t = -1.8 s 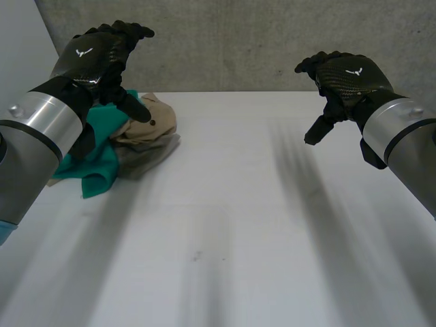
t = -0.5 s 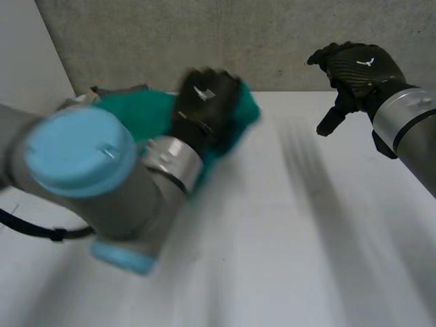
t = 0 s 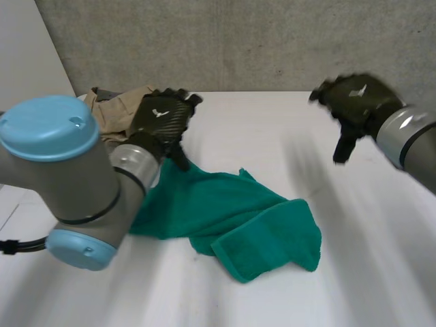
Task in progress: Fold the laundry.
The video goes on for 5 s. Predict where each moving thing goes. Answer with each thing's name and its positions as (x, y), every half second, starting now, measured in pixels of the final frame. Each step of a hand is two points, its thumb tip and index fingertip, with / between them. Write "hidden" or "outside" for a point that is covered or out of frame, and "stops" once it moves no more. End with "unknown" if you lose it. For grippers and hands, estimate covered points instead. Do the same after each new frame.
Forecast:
green towel: (225, 218) (219, 217) (223, 203) (228, 188) (232, 174) (236, 173) (240, 171) (245, 167) (250, 163) (255, 158) (247, 174)
left gloved robot hand: (186, 168)/(200, 99) (145, 234)/(161, 182) (148, 202)/(161, 155) (151, 170)/(161, 129) (154, 138)/(160, 102) (150, 166)/(160, 126) (147, 195)/(161, 150) (155, 203)/(168, 160) (172, 197)/(180, 160) (189, 191)/(191, 160) (181, 190)/(188, 162)
right gloved robot hand: (339, 160)/(311, 98) (290, 253)/(251, 202) (311, 207)/(282, 155) (331, 161)/(314, 109) (352, 116)/(345, 63) (344, 139)/(333, 93) (337, 161)/(320, 123) (324, 159)/(307, 127) (307, 139)/(293, 112) (290, 120)/(280, 97) (320, 146)/(309, 109)

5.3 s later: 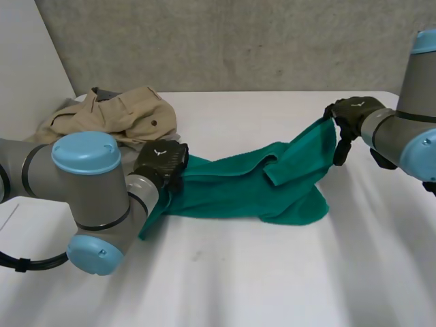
green towel: (242, 184) (232, 189) (228, 189) (225, 189) (233, 101) (239, 82) (242, 167) (249, 169) (249, 171) (251, 194) (259, 221)
left gloved robot hand: (177, 189)/(185, 163) (163, 192)/(171, 166) (157, 190)/(164, 165) (150, 188)/(157, 163) outside outside (153, 208)/(168, 162) (125, 204)/(141, 161) (135, 202)/(149, 171) (121, 235)/(142, 205) (112, 261)/(140, 222)
right gloved robot hand: (338, 162)/(326, 116) (317, 167)/(302, 133) (303, 165)/(289, 135) (290, 163)/(276, 138) outside outside (378, 194)/(367, 160) (392, 188)/(382, 153) (390, 195)/(378, 161) (405, 205)/(390, 176) (417, 211)/(402, 183)

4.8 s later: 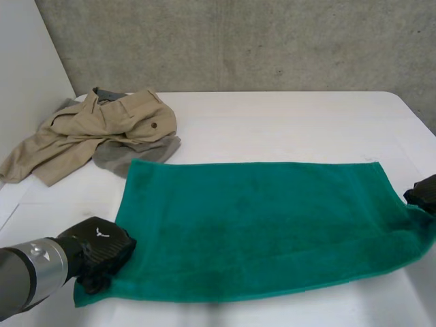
green towel: (255, 229) (263, 208) (269, 193) (269, 191) (269, 189) (269, 189) (269, 189) (269, 189) (283, 188) (290, 192) (274, 195)
left gloved robot hand: (99, 287)/(129, 251) (133, 222)/(156, 179) (155, 170)/(173, 120) (154, 167)/(171, 117) (152, 163)/(169, 115) (150, 179)/(166, 124) (143, 183)/(159, 125) (144, 186)/(160, 127) (144, 187)/(160, 128) (137, 184)/(156, 125) (169, 179)/(186, 118)
right gloved robot hand: (424, 219)/(407, 197) (406, 198)/(395, 162) (392, 175)/(386, 127) (388, 169)/(380, 120) (384, 163)/(374, 114) (396, 203)/(379, 158) (424, 217)/(415, 175) (413, 223)/(400, 180) (427, 199)/(417, 167) (370, 152)/(349, 122) (324, 177)/(304, 133)

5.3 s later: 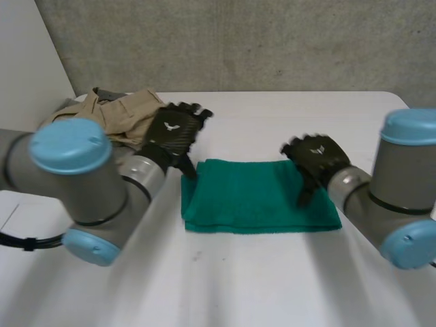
green towel: (261, 197) (267, 198) (252, 201) (236, 204) (230, 204) (229, 203) (251, 188) (287, 162) (325, 150) (364, 146) (403, 142)
left gloved robot hand: (193, 176)/(210, 114) (194, 189)/(213, 127) (195, 209)/(212, 150) (196, 228)/(211, 173) (207, 193)/(235, 130) (218, 168)/(258, 100) (221, 173)/(262, 105) (221, 175)/(262, 108) (216, 171)/(255, 103) (206, 163)/(242, 93) (196, 154)/(229, 84)
right gloved robot hand: (302, 203)/(284, 150) (335, 193)/(319, 164) (303, 208)/(288, 172) (272, 224)/(258, 180) (274, 230)/(265, 176) (268, 238)/(263, 183) (278, 217)/(275, 172) (311, 174)/(311, 140) outside outside outside

